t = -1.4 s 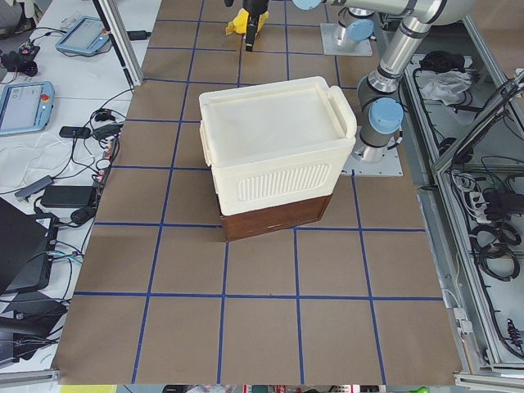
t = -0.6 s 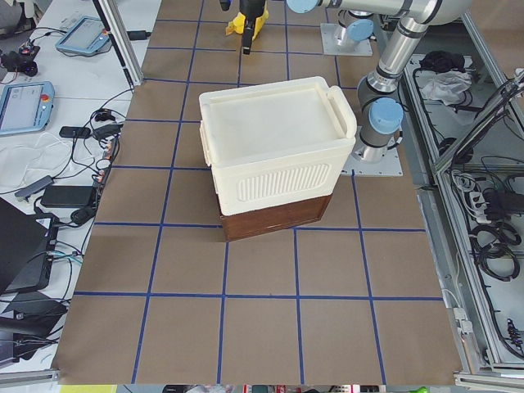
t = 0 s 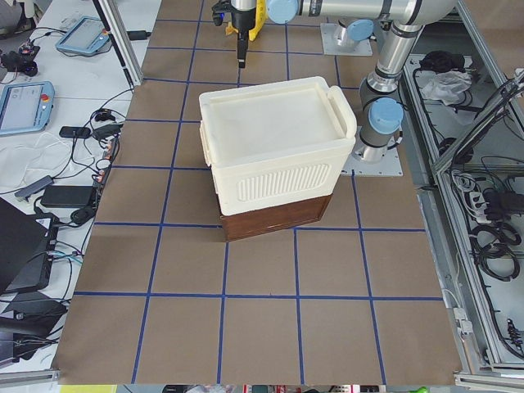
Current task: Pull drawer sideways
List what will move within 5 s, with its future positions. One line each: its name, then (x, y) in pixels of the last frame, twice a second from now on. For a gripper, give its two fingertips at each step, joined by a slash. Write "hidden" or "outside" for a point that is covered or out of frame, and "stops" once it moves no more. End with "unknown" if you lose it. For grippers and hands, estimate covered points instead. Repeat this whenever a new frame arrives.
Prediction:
black gripper: (242, 68)/(242, 64) (240, 89)/(240, 84) (239, 111)/(238, 103) (239, 125)/(238, 117) (242, 133)/(240, 125) (244, 141)/(242, 133) (245, 146)/(244, 138) (246, 149)/(245, 141) stops

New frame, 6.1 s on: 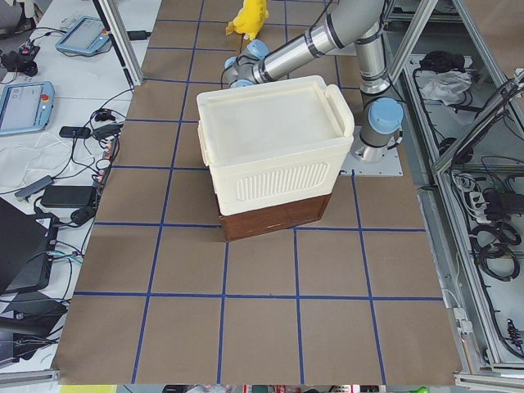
black gripper: (245, 143)/(245, 141) (244, 139)/(244, 137) (243, 135)/(243, 132) (242, 130)/(242, 128) (242, 127)/(242, 125) (243, 127)/(242, 122) (243, 126)/(242, 120) (243, 126)/(242, 119) (243, 125)/(242, 118) (242, 115)/(242, 107) (241, 92)/(243, 86)

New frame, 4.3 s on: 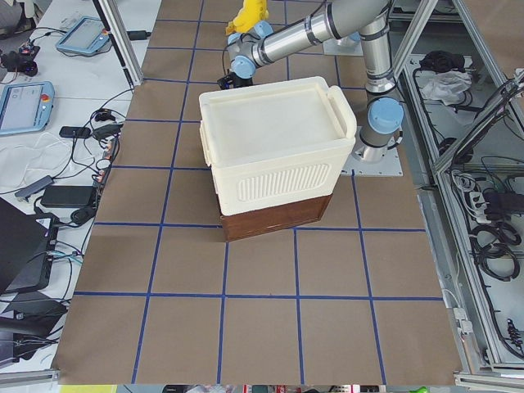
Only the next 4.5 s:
black gripper: (243, 125)/(242, 117) (242, 103)/(243, 95) (240, 80)/(244, 74) (243, 60)/(248, 55) (250, 47)/(252, 41) (250, 49)/(251, 44) stops

